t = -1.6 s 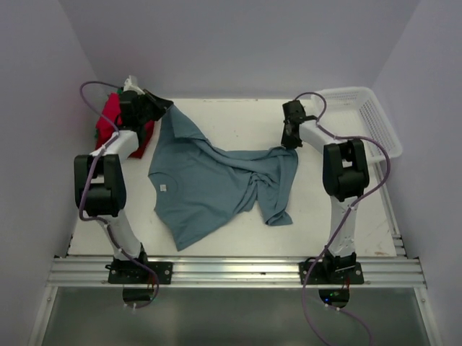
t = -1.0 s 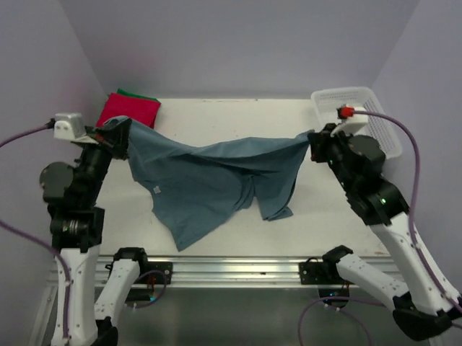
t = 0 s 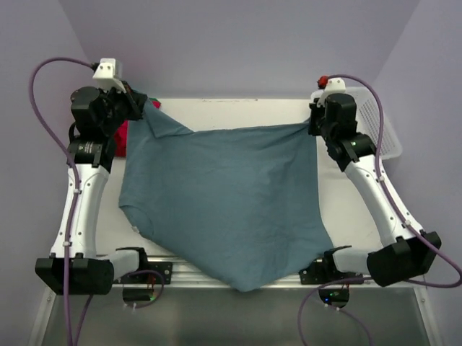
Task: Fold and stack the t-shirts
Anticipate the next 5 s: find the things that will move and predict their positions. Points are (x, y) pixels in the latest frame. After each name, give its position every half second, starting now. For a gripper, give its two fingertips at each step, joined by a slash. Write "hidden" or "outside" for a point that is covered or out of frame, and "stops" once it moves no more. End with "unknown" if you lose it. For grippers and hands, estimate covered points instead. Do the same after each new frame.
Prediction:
blue-gray t-shirt: (225, 196) (229, 199) (234, 201) (235, 214) (230, 195) (227, 182) (227, 184) (231, 190) (235, 196) stops
robot's left gripper: (144, 94)/(144, 94) (75, 171)/(75, 171) (66, 117)/(66, 117) (165, 125)/(165, 125) (168, 107)/(169, 107) (167, 96)/(167, 96) (165, 104)/(165, 104) (168, 144)/(168, 144) (170, 173)/(170, 173) (169, 172)/(169, 172) (166, 169)/(166, 169)
robot's right gripper: (313, 117)/(313, 117) (392, 149)/(392, 149) (400, 109)/(400, 109) (309, 133)/(309, 133) (294, 123)/(294, 123) (298, 118)/(298, 118) (300, 126)/(300, 126) (302, 127)/(302, 127) (302, 131)/(302, 131) (303, 133)/(303, 133) (305, 142)/(305, 142)

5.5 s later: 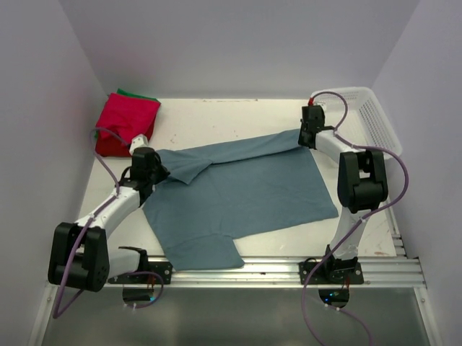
robot's left gripper: (165, 169)/(165, 169) (163, 184)/(168, 181) (153, 182)/(171, 170) (195, 176)/(207, 177) (196, 188)/(204, 189) (189, 178)/(196, 179) (189, 179)/(194, 180) (188, 186)/(192, 186) (189, 185)/(189, 185) (197, 182)/(197, 182) (206, 191)/(206, 191)
robot's right gripper: (307, 142)/(307, 142) (294, 144)/(315, 147) (265, 140)/(288, 139) (248, 161)/(269, 158) (252, 164)/(274, 160) (255, 164)/(277, 160) (256, 163)/(279, 160) stops

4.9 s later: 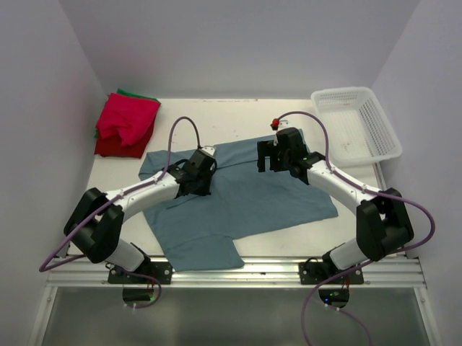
blue-gray t-shirt: (233, 197) (233, 197) (233, 197) (232, 193) (228, 176) stops
robot's left gripper: (206, 190)/(206, 190) (185, 181)/(210, 182) (184, 175)/(184, 175) (178, 174)/(178, 174) (183, 144)/(183, 144) (173, 143)/(186, 141) (184, 219)/(200, 219) (181, 231)/(197, 228) (187, 228)/(189, 227) (190, 226)/(190, 226) (191, 216)/(191, 216)
robot's right gripper: (259, 164)/(281, 161) (260, 164)/(283, 161) (291, 154)/(291, 154) (295, 158)/(295, 158) (298, 157)/(298, 157) (292, 156)/(307, 157) (300, 184)/(318, 187) (300, 191)/(319, 194) (302, 196)/(317, 200) (304, 199)/(321, 204) (311, 203)/(323, 211)

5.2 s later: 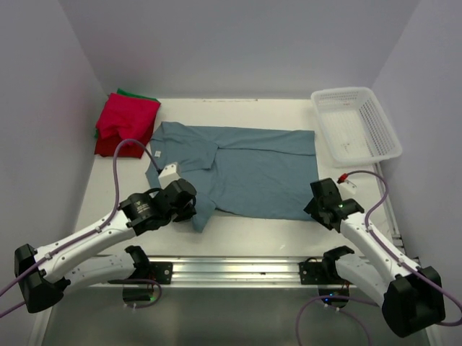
blue-gray t-shirt: (230, 174) (230, 174) (230, 174) (230, 174) (230, 173) (232, 166) (236, 157) stops
robot's left gripper: (193, 208)/(193, 208) (192, 208)/(192, 208) (191, 208)/(191, 208) (189, 208)/(189, 208) (185, 207)/(185, 206) (180, 186)/(180, 186) (187, 152)/(187, 152) (190, 142)/(190, 142) (186, 141)/(187, 141) (169, 131)/(192, 126) (183, 160)/(183, 160)
robot's right gripper: (311, 210)/(323, 219) (319, 216)/(328, 227) (317, 214)/(325, 224) (319, 213)/(319, 213) (322, 205)/(322, 205) (326, 186)/(326, 186) (328, 163)/(328, 163) (319, 151)/(319, 152) (317, 149)/(318, 149) (308, 133)/(327, 143) (300, 134)/(300, 134)

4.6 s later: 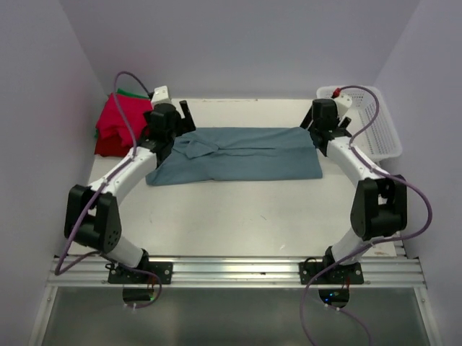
blue-gray t-shirt: (235, 155) (235, 155) (235, 155) (237, 156) (240, 160) (240, 161) (241, 162) (243, 163) (250, 158) stops
robot's left gripper: (166, 125)/(189, 119) (185, 175)/(185, 175) (187, 173)/(187, 173) (188, 168)/(188, 168) (188, 166)/(188, 166) (188, 166)/(188, 166) (185, 162)/(185, 162) (174, 165)/(174, 165) (185, 145)/(185, 145) stops
robot's right gripper: (311, 123)/(330, 132) (293, 150)/(293, 150) (290, 166)/(290, 166) (285, 177)/(285, 177) (283, 188)/(283, 188) (283, 189)/(283, 189) (284, 190)/(284, 190) (288, 197)/(288, 197) (274, 220)/(274, 220) (289, 181)/(289, 181) (303, 191)/(303, 191)

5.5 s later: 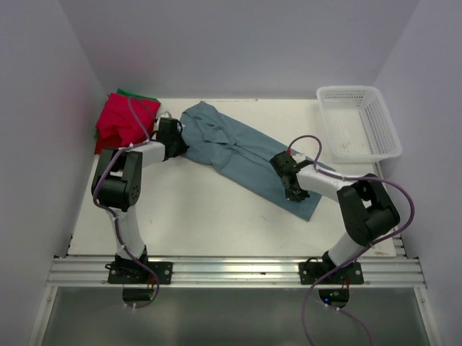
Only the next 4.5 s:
blue-gray t-shirt: (250, 159) (239, 176) (231, 192) (232, 192) (232, 192) (232, 192) (232, 193) (235, 194) stops
robot's left gripper: (185, 149)/(185, 149) (190, 141)/(190, 141) (198, 131)/(198, 131) (199, 122)/(205, 120) (217, 125)/(225, 125) (216, 143)/(223, 142) (214, 146)/(221, 146) (228, 149)/(229, 149) (247, 152)/(248, 152) (261, 173)/(263, 173)
robot's right gripper: (298, 199)/(298, 199) (248, 219)/(248, 219) (218, 259)/(218, 259) (204, 245)/(219, 234) (242, 174)/(266, 167) (263, 171)/(289, 166) (266, 171)/(293, 166) (275, 172)/(286, 170) (274, 174)/(288, 172) (275, 166)/(299, 164)

